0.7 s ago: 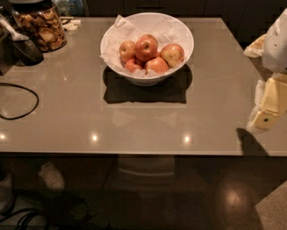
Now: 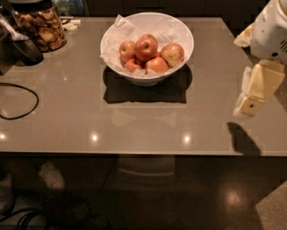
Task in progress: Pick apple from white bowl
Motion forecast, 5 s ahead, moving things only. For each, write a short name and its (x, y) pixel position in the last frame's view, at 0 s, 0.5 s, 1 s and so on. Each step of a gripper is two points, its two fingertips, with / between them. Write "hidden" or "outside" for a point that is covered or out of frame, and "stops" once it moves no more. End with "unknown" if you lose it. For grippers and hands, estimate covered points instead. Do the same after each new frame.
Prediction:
robot gripper with yellow fingers: (241, 116)/(235, 43) (227, 91)/(225, 24) (210, 75)/(211, 13) (191, 64)/(195, 8) (177, 58)/(184, 6) (166, 55)/(177, 6) (153, 50)/(166, 6) (143, 46)/(158, 7) (138, 44)/(154, 9) (135, 45)/(152, 13) (135, 50)/(154, 22)

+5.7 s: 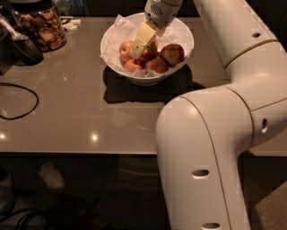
red apple: (146, 49) (146, 49) (146, 49) (145, 49) (145, 48) (146, 47) (148, 39) (151, 30) (154, 19) (157, 13) (161, 21)
robot gripper with yellow fingers: (135, 56)/(157, 34) (133, 59)/(156, 40) (134, 61)/(156, 44) (134, 59)/(155, 44) (135, 56)/(153, 43) (136, 55)/(153, 42) (137, 47)/(154, 34) (139, 37)/(157, 24) (141, 27)/(159, 13) (144, 22)/(162, 7) (148, 31)/(165, 15)

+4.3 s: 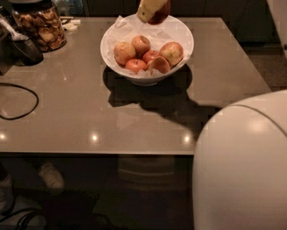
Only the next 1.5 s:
red apple: (156, 10) (159, 18) (163, 27) (165, 33)
robot gripper with yellow fingers: (143, 19)/(161, 4) (147, 28)/(164, 12) (151, 38)/(167, 20) (153, 44)/(170, 25)

